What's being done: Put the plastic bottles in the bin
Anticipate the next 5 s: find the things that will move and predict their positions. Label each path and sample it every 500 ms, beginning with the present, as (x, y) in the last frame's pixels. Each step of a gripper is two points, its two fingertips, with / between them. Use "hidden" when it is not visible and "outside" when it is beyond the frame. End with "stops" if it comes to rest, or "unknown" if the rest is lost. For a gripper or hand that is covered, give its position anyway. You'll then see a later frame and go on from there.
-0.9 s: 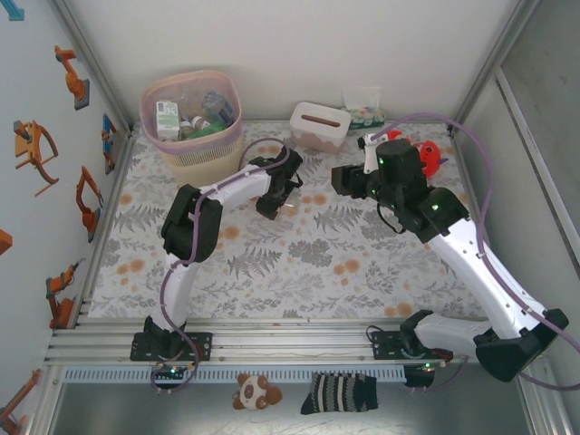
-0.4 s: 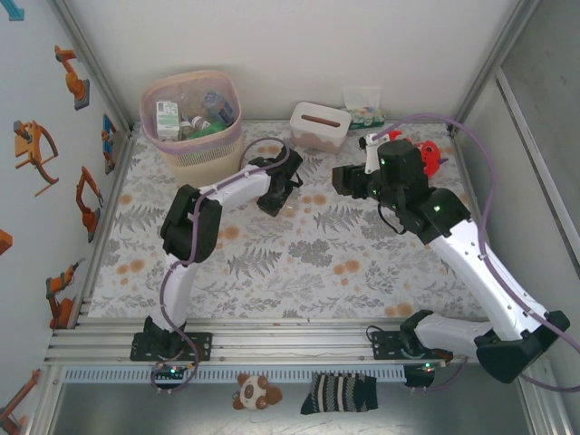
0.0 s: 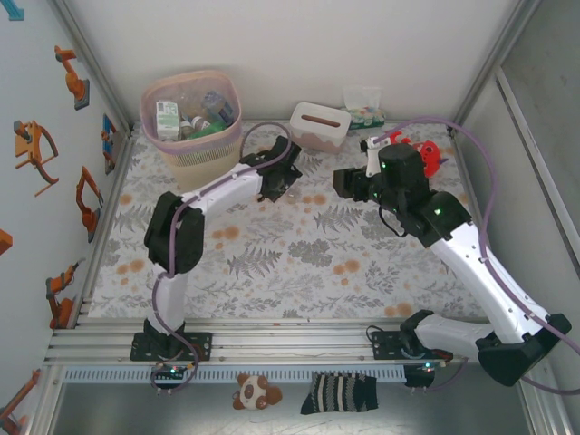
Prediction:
plastic bottle with orange cap: (284, 184) (290, 148) (275, 107) (229, 96) (217, 101) (208, 102) (200, 117) (198, 119) (204, 122) stops
robot's left gripper: (276, 189)/(287, 179) (288, 152)/(300, 149) (273, 109)/(285, 114) (225, 98)/(238, 106) (206, 105)/(220, 114) (200, 102)/(213, 111) (186, 101)/(212, 119) (183, 99)/(199, 108) (207, 107)/(217, 115) (210, 108)/(220, 116) (213, 103)/(224, 111)
robot's right gripper: (338, 174)/(362, 170) (339, 173)/(363, 170) (335, 173)/(359, 170) (330, 170)/(353, 167) (327, 168)/(350, 166) (326, 164)/(349, 162) (323, 164)/(346, 162) (323, 164)/(346, 162) (323, 164)/(346, 162) (323, 163)/(345, 162) (327, 160)/(350, 158)

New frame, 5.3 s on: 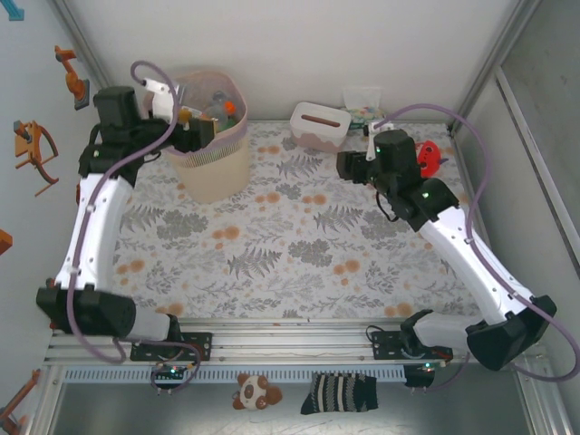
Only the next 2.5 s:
robot's left gripper: (193, 114)/(215, 125) (160, 173)/(194, 175) (151, 215)/(184, 209) (153, 210)/(184, 205) (164, 204)/(194, 202) (165, 203)/(194, 203)
robot's right gripper: (344, 156)/(371, 154) (387, 168)/(422, 173) (393, 199)/(424, 205) (398, 203)/(429, 208) (393, 202)/(423, 205) (392, 201)/(423, 205)

